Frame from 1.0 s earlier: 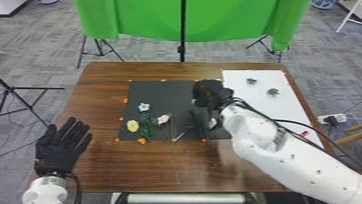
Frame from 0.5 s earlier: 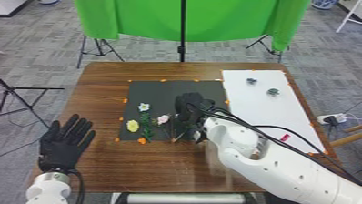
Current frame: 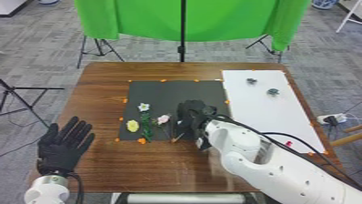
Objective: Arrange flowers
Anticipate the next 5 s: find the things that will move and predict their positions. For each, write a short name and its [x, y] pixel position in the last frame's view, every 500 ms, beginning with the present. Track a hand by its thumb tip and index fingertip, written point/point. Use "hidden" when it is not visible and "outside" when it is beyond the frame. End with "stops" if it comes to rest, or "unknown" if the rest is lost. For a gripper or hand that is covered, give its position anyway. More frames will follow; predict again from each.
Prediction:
dark teal flower: [273, 92] [273, 92] [273, 92] [273, 92] hidden hidden [200, 113] [201, 116] stops
dark blue-gray flower: [251, 81] [251, 81] [251, 81] [251, 81] [251, 81] [251, 81] [251, 81] [251, 81] [251, 81] hidden [247, 103]
left hand: [54, 125]/[75, 118] [55, 124]/[76, 118] [57, 123]/[77, 117] [57, 124]/[78, 117] [57, 125]/[77, 118] [57, 125]/[77, 119] [58, 125]/[77, 118] [58, 124]/[77, 118] [59, 123]/[79, 117] [63, 121]/[83, 115] [64, 120]/[83, 114]
right hand: [184, 125]/[179, 116] [222, 114]/[220, 104] [261, 103]/[260, 92] [273, 97]/[274, 89] [245, 99]/[244, 93] [212, 106]/[209, 99] [203, 111]/[199, 103] [218, 101]/[215, 88] [244, 85]/[244, 73] [248, 88]/[247, 83] [244, 90]/[242, 83]

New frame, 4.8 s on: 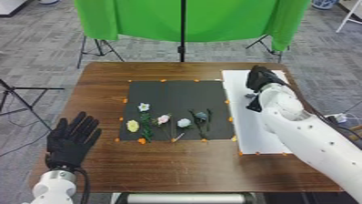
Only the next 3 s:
dark blue-gray flower: [250, 96] [243, 113] hidden hidden hidden hidden [219, 119]
left hand: [63, 120]/[83, 114] [64, 120]/[84, 113] [63, 121]/[82, 115] [62, 123]/[80, 116] [62, 123]/[81, 116] [61, 124]/[78, 117] [49, 115]/[68, 107]
right hand: [251, 88]/[248, 84] [234, 93]/[234, 80] [236, 100]/[234, 90] [237, 107]/[234, 100] [216, 120]/[215, 113] [212, 121]/[215, 107] [250, 90]/[250, 74]

